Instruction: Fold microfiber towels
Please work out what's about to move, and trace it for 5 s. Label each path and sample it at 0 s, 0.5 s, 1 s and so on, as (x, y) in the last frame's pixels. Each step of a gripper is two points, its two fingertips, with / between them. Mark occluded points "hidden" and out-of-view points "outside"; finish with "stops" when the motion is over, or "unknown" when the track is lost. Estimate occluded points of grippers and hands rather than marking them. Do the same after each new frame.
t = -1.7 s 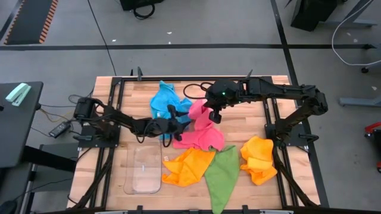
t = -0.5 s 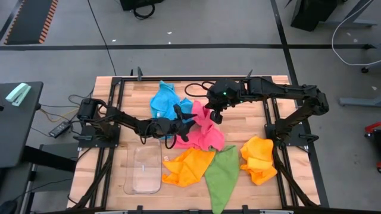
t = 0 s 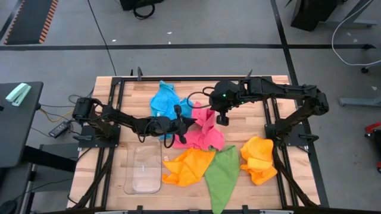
pink microfiber towel: (203, 118) (196, 122) (189, 125) (187, 127) (184, 128) stops
robot's left gripper: (197, 120)/(197, 120) (183, 122)/(183, 122) (172, 134)/(172, 135) (163, 134)/(163, 135) (155, 132)/(154, 133) (154, 133)/(154, 134) (154, 133)/(154, 134) (158, 133)/(157, 135) (162, 132)/(161, 136) stops
robot's right gripper: (212, 110)/(212, 110) (204, 122)/(204, 118) (201, 144)/(200, 138) (199, 148)/(199, 142) (192, 151)/(191, 145) (196, 154)/(194, 149) (197, 149)/(196, 147) (195, 148)/(194, 146) (197, 146)/(197, 144) (199, 153)/(197, 146) (198, 152)/(195, 146)

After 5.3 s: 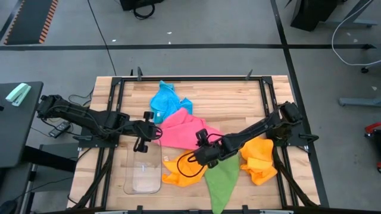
pink microfiber towel: (182, 129) (182, 129) (181, 128) (180, 127) (185, 124) (189, 124) stops
robot's left gripper: (161, 133)/(160, 135) (161, 133)/(160, 135) (162, 133)/(161, 135) (165, 132)/(164, 136) (172, 128)/(172, 137) (173, 129)/(173, 136) (175, 127)/(175, 133) (183, 135)/(183, 141) (183, 138)/(184, 146) (184, 140)/(184, 147) (185, 142)/(185, 146)
robot's right gripper: (199, 150)/(197, 145) (199, 149)/(198, 147) (196, 147)/(196, 147) (195, 134)/(195, 134) (198, 122)/(198, 122) (200, 117)/(200, 117) (203, 109)/(203, 109) (206, 102)/(206, 102) (206, 103)/(206, 103) stops

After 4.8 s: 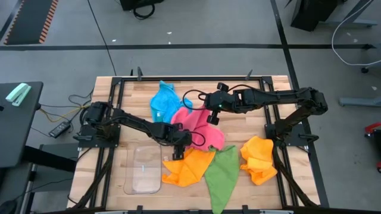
pink microfiber towel: (192, 124) (192, 124) (194, 123) (196, 120) (200, 116) (207, 103) (211, 94) (211, 100) (212, 107) (213, 114) (216, 120)
robot's left gripper: (185, 141)/(185, 147) (185, 143)/(185, 145) (183, 140)/(183, 140) (183, 121)/(183, 121) (191, 106)/(191, 106) (196, 87)/(196, 87) (198, 66)/(198, 66) (204, 66)/(204, 67) (198, 108)/(198, 108) (193, 121)/(193, 122) (193, 128)/(193, 128)
robot's right gripper: (207, 103)/(207, 103) (206, 107)/(206, 106) (210, 111)/(210, 110) (216, 115)/(216, 115) (224, 110)/(224, 110) (234, 96)/(234, 96) (238, 72)/(238, 72) (234, 67)/(234, 66) (229, 106)/(229, 105) (233, 130)/(233, 129) (241, 139)/(241, 138)

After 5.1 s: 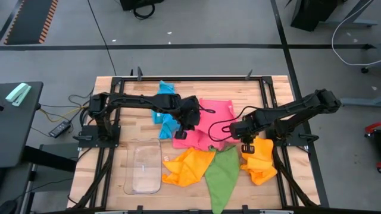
pink microfiber towel: (216, 121) (217, 122) (217, 122) (217, 122) (217, 122) (218, 120) (223, 110) (226, 107) stops
pink microfiber towel: (200, 139) (200, 139) (200, 139) (200, 139) (200, 139) (200, 138) (201, 138) (201, 138) (201, 139) (201, 147) (201, 147)
orange microfiber towel: (188, 167) (188, 167) (188, 167) (188, 167) (188, 167) (188, 167) (188, 167) (188, 167) (188, 169) (188, 177) (188, 177)
robot's left gripper: (194, 130)/(194, 131) (196, 135)/(194, 140) (196, 134)/(194, 139) (190, 133)/(189, 135) (187, 129)/(186, 131) (187, 128)/(186, 130) (187, 128)/(187, 130) (185, 130)/(184, 132) stops
robot's right gripper: (244, 143)/(244, 141) (242, 138)/(244, 132) (229, 121)/(231, 117) (230, 113)/(232, 109) (223, 116)/(225, 113) (222, 115)/(224, 112) (233, 99)/(235, 97) (218, 107)/(219, 104) (209, 139)/(209, 136) (206, 142)/(206, 138) (201, 130)/(202, 124)

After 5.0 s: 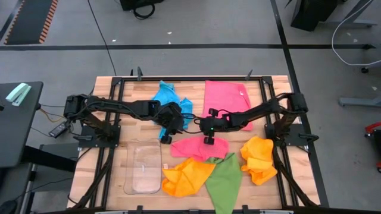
pink microfiber towel: (227, 105) (227, 105) (227, 105) (227, 105) (227, 105) (226, 109) (221, 118) (220, 118) (220, 118) (220, 121) (219, 124)
robot's left gripper: (183, 131)/(182, 134) (181, 132)/(180, 134) (181, 132)/(180, 134) (181, 132)/(180, 134) (180, 132)/(179, 134) (184, 130)/(183, 133) (198, 124)/(197, 131) (201, 120)/(200, 127) (200, 120)/(199, 127) (198, 117)/(198, 123) (198, 119)/(198, 120)
robot's right gripper: (201, 130)/(202, 124) (202, 128)/(202, 125) (201, 126)/(201, 125) (201, 124)/(203, 119) (203, 124)/(203, 123) (206, 127)/(206, 127) (212, 128)/(212, 128) (217, 125)/(217, 125) (218, 126)/(218, 126) (219, 126)/(219, 126) (222, 128)/(222, 128)

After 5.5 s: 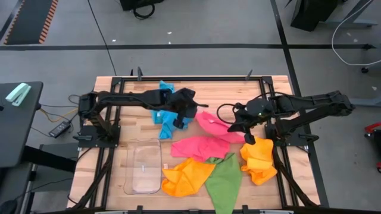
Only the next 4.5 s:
pink microfiber towel: (219, 127) (217, 130) stops
robot's left gripper: (196, 110)/(196, 111) (191, 111)/(190, 112) (189, 122)/(188, 123) (198, 123)/(198, 124) (203, 119)/(203, 120) (204, 118)/(204, 119) (203, 112)/(202, 116) (197, 124)/(196, 129) (193, 122)/(192, 127) (197, 119)/(196, 123)
robot's right gripper: (228, 131)/(228, 131) (226, 138)/(226, 138) (227, 150)/(227, 149) (232, 148)/(232, 148) (237, 143)/(237, 143) (238, 140)/(238, 139) (241, 139)/(243, 135) (228, 135)/(229, 131) (228, 144)/(228, 140) (235, 140)/(236, 136)

